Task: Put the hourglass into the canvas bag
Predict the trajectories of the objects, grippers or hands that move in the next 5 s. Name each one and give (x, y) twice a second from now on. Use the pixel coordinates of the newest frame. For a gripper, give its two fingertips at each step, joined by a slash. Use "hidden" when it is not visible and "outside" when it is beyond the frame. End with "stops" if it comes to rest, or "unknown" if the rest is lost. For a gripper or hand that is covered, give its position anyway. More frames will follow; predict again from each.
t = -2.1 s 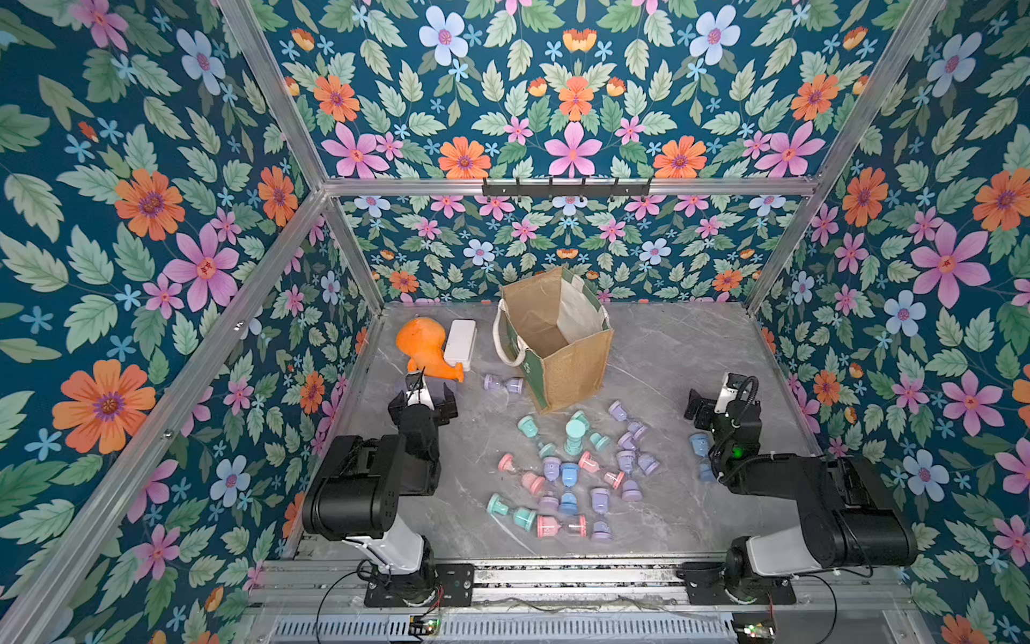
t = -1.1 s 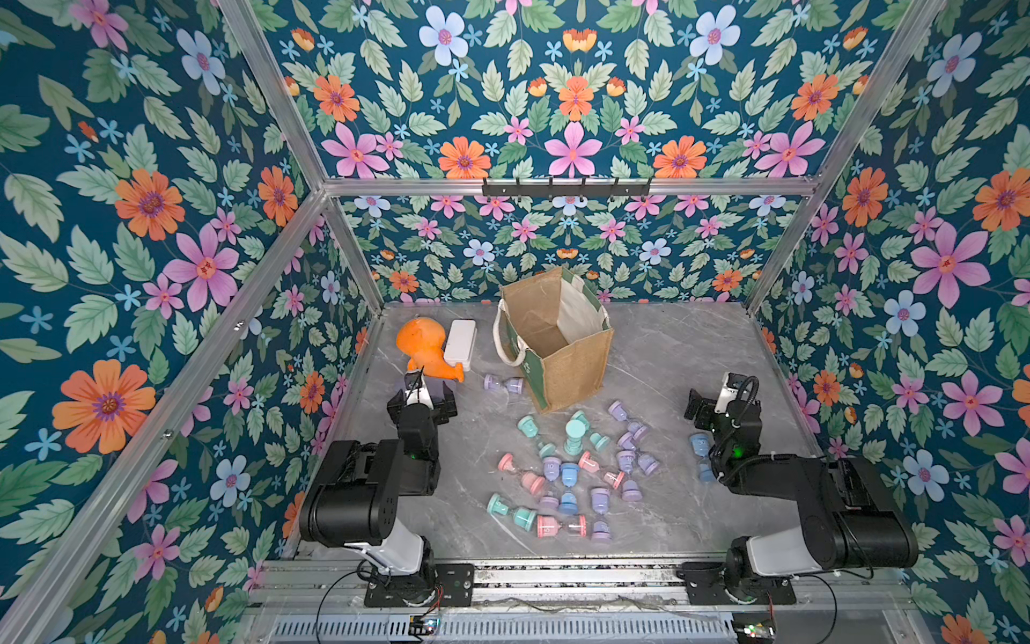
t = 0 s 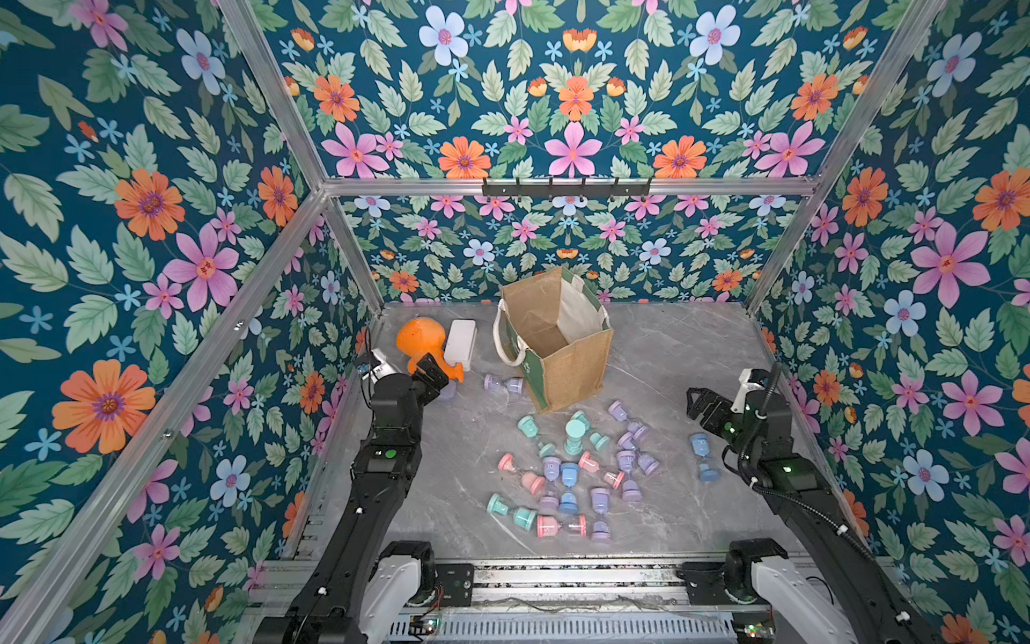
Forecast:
teal hourglass: (575, 436) (575, 436) (575, 436) (575, 436) hidden hidden (575, 435) hidden (573, 356) (562, 330) (557, 336)
robot's left gripper: (396, 380)/(430, 356) (484, 396)/(524, 389) (541, 409)/(579, 415) (561, 415)/(594, 421) (566, 422)/(590, 426) (568, 425)/(585, 427) (566, 424)/(581, 425) (570, 385)/(586, 386) (539, 304)/(554, 301) (544, 304)/(557, 299) (547, 323)/(558, 319)
robot's right gripper: (689, 391)/(723, 409) (636, 423)/(671, 432) (618, 450)/(650, 453) (621, 449)/(654, 451) (622, 451)/(654, 454) (622, 451)/(655, 453) (623, 449)/(655, 451) (621, 427)/(652, 430) (614, 395)/(645, 400) (604, 388)/(636, 394) (606, 389)/(637, 397)

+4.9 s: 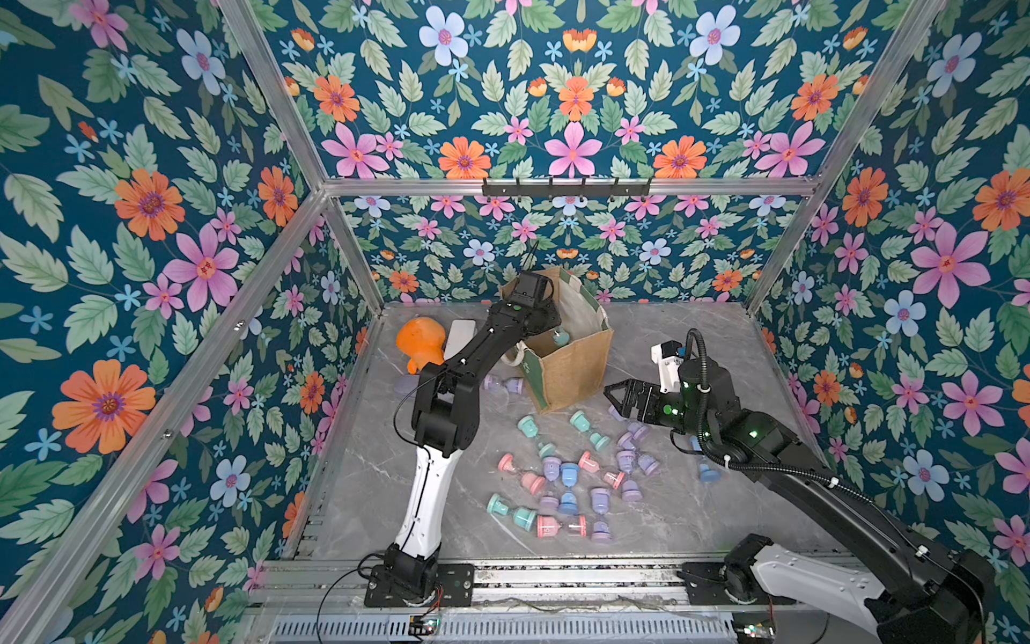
robot's left gripper: (546, 320)/(558, 315) (547, 335)/(561, 329) (545, 312)/(567, 302) (534, 300)/(561, 292) (509, 366)/(541, 362) (504, 420)/(533, 413) (518, 426)/(543, 417) (517, 432)/(538, 422) (520, 428)/(534, 420) stops
robot's right gripper: (606, 390)/(637, 397) (605, 391)/(636, 399) (606, 390)/(637, 398) (603, 392)/(633, 399) (584, 409)/(618, 412) (572, 404)/(605, 409) (571, 399)/(604, 405) stops

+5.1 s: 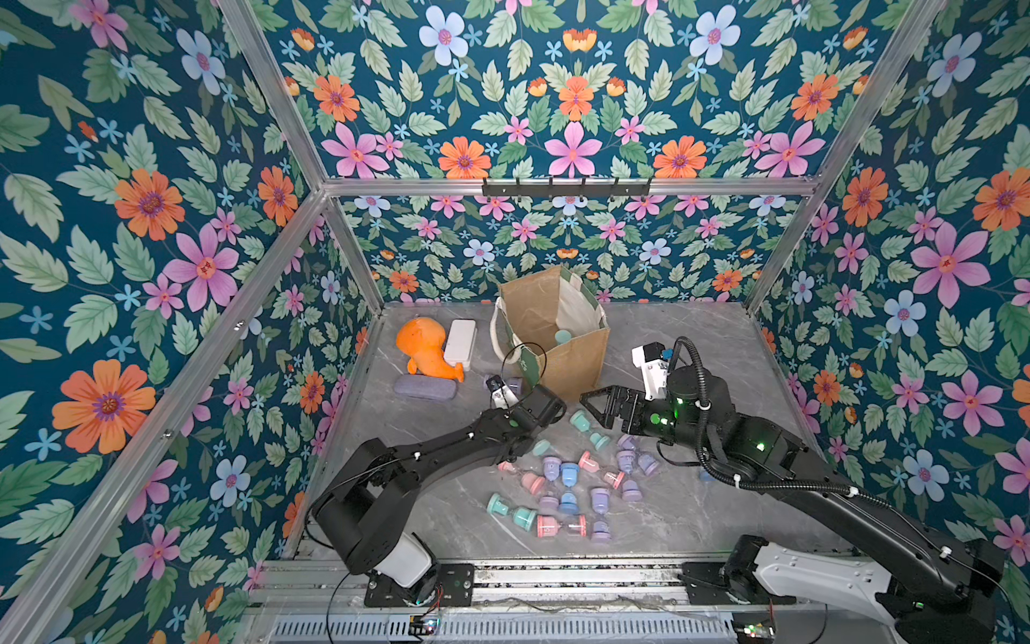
teal hourglass: (531, 436) (525, 408) (521, 362) (523, 332) hidden hidden hidden (539, 336) stops
robot's left gripper: (513, 422)/(528, 413) (508, 390)/(525, 382) (510, 329)/(529, 324) (513, 299)/(530, 295) (526, 306)/(542, 303) (527, 325)/(542, 323) (529, 328)/(544, 326) (530, 320)/(547, 318) (524, 289)/(547, 285) (485, 316)/(510, 309) (462, 382)/(485, 371)
robot's right gripper: (582, 397)/(611, 404) (599, 405)/(633, 414) (592, 387)/(626, 395) (583, 359)/(617, 365) (585, 358)/(618, 366) (586, 362)/(619, 370) (592, 362)/(625, 372) (597, 363)/(630, 372) (607, 371)/(642, 379) (610, 398)/(645, 395) (581, 411)/(613, 402)

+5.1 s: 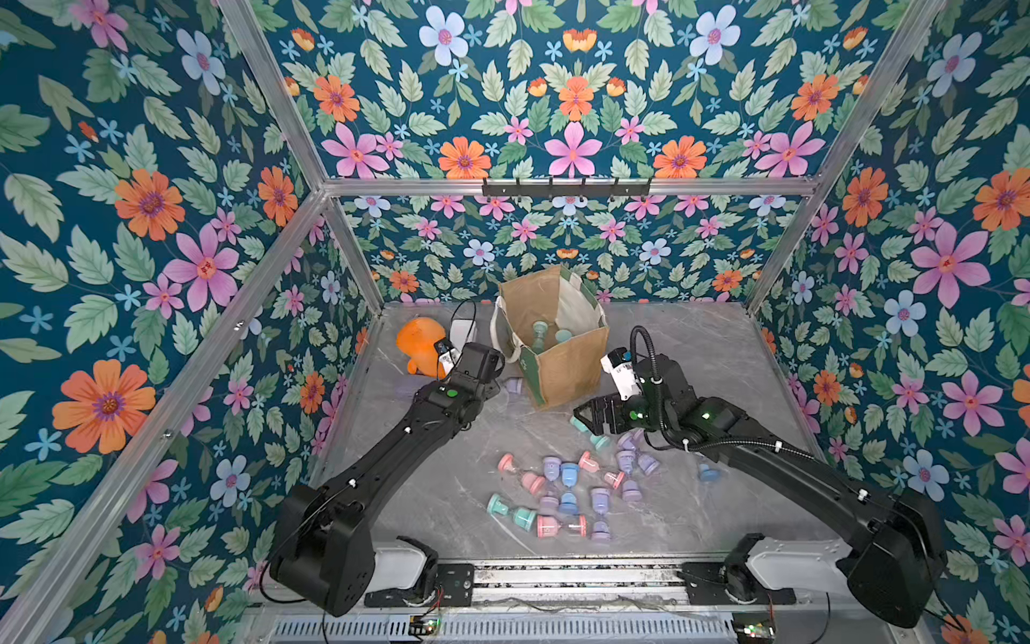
purple hourglass: (504, 385) (504, 385) (504, 385) (504, 385) (503, 386) (500, 388) (493, 389) (481, 373) (496, 338) (528, 320) (553, 320)
robot's left gripper: (462, 389)/(483, 376) (467, 388)/(484, 372) (473, 392)/(487, 374) (482, 391)/(493, 372) (490, 388)/(500, 372) (489, 390)/(496, 378) (481, 386)/(488, 374) (461, 372)/(470, 360) (473, 319)/(485, 309) (531, 288)/(543, 280) (548, 303)/(560, 297)
robot's right gripper: (575, 412)/(607, 403) (559, 408)/(590, 398) (557, 402)/(589, 393) (559, 402)/(591, 393) (561, 402)/(593, 393) (562, 401)/(595, 392) (564, 397)/(598, 389) (568, 383)/(602, 376) (573, 373)/(608, 369) (587, 367)/(621, 368) (583, 361)/(616, 362)

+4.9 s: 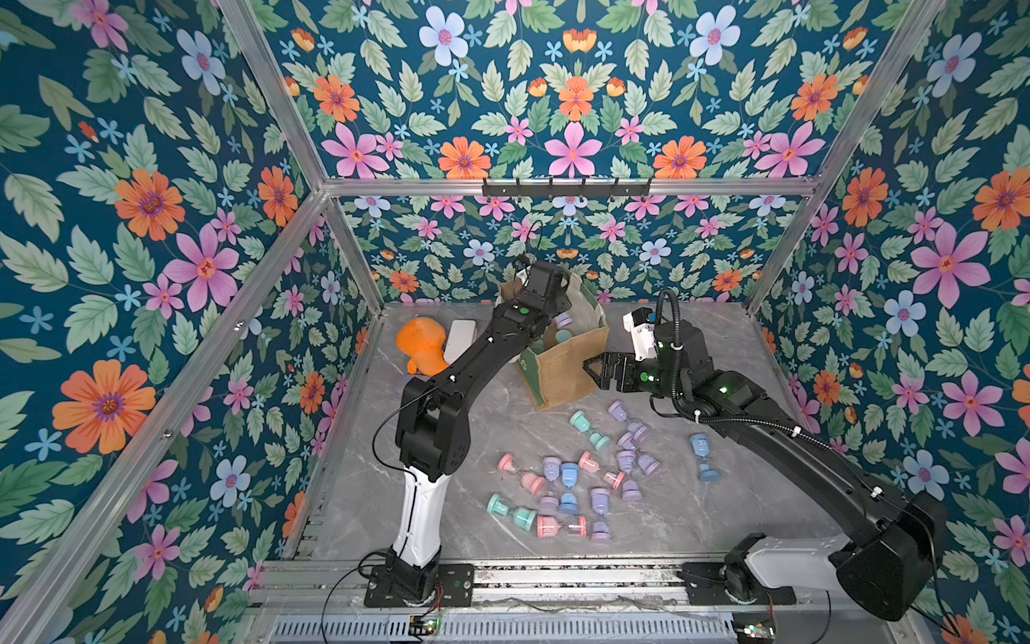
robot's left gripper: (546, 299)/(558, 292) (557, 316)/(568, 311) (557, 325)/(571, 318) (549, 318)/(573, 307) (534, 301)/(561, 288) (514, 325)/(547, 316) (489, 416)/(520, 403) (490, 461)/(515, 444) (503, 473)/(525, 453) (503, 476)/(520, 459) (504, 470)/(517, 457)
robot's right gripper: (585, 363)/(618, 364) (583, 359)/(615, 359) (585, 360)/(617, 360) (586, 358)/(618, 359) (592, 361)/(625, 361) (587, 392)/(621, 388) (575, 440)/(608, 428) (566, 451)/(598, 440) stops

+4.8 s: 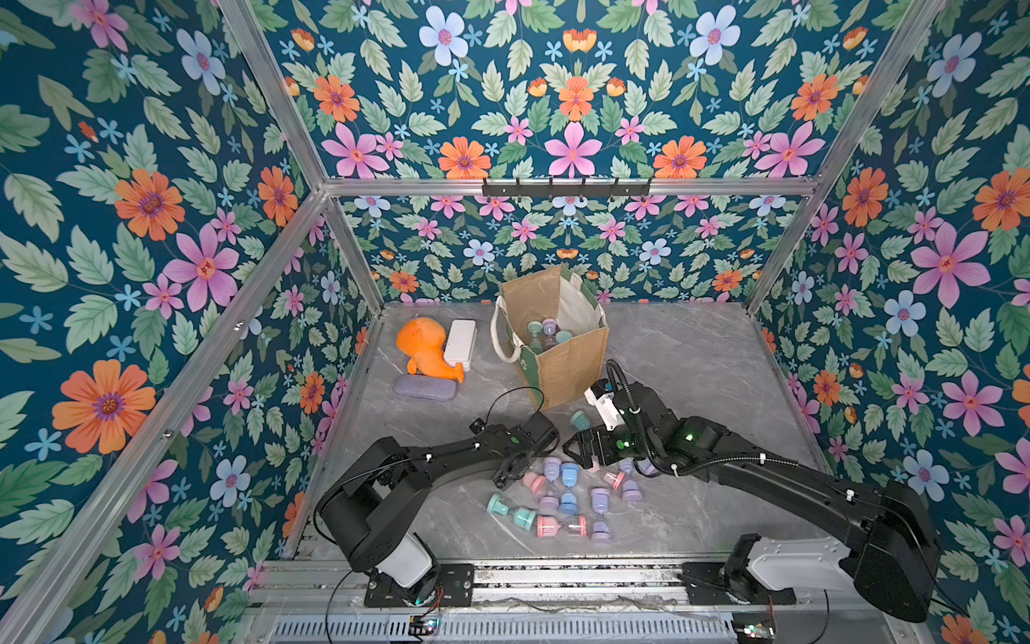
pink hourglass: (520, 473) (521, 470) (518, 452) (512, 389) (516, 339) (531, 322) (533, 336) hidden hidden hidden hidden
robot's left gripper: (503, 472)/(517, 458) (505, 468)/(518, 456) (502, 449)/(515, 435) (490, 375)/(507, 365) (507, 307)/(524, 300) (521, 302)/(537, 296) (525, 319)/(540, 314) (526, 325)/(541, 321) (524, 321)/(544, 315) (516, 302)/(542, 295) (525, 375)/(554, 374)
robot's right gripper: (564, 449)/(596, 438) (566, 443)/(598, 432) (571, 422)/(605, 414) (590, 372)/(625, 375) (587, 322)/(622, 333) (586, 307)/(619, 321) (586, 319)/(616, 333) (585, 322)/(614, 335) (588, 321)/(615, 334) (594, 356)/(624, 364) (584, 416)/(615, 414)

